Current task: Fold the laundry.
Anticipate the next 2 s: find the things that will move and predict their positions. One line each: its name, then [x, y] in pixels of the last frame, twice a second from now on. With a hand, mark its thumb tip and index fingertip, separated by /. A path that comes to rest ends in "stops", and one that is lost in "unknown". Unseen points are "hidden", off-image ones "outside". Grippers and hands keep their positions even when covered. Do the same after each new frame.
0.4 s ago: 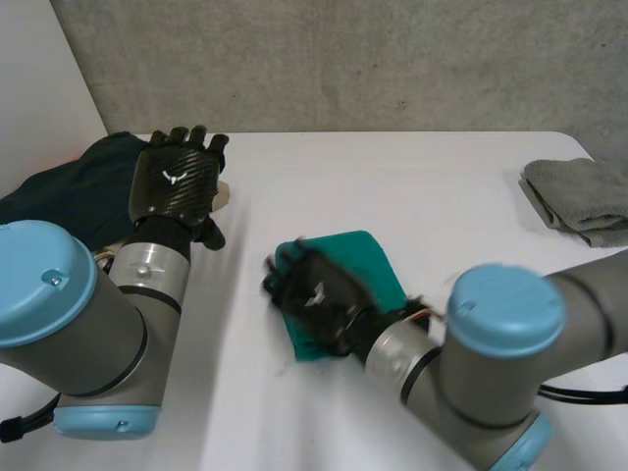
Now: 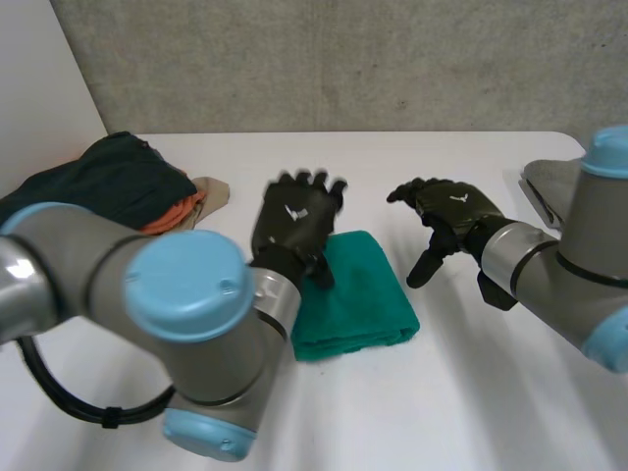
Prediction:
green towel: [343, 295] [339, 298] [338, 295] [347, 265] [422, 190]
left robot hand: [327, 285]/[342, 184] [299, 339]/[313, 247] [322, 275]/[379, 169] [318, 278]/[376, 173] [302, 260]/[356, 152]
right robot hand: [412, 284]/[390, 199] [394, 323]/[357, 252] [379, 346]/[338, 269] [374, 294]/[345, 251] [447, 181]/[427, 144]

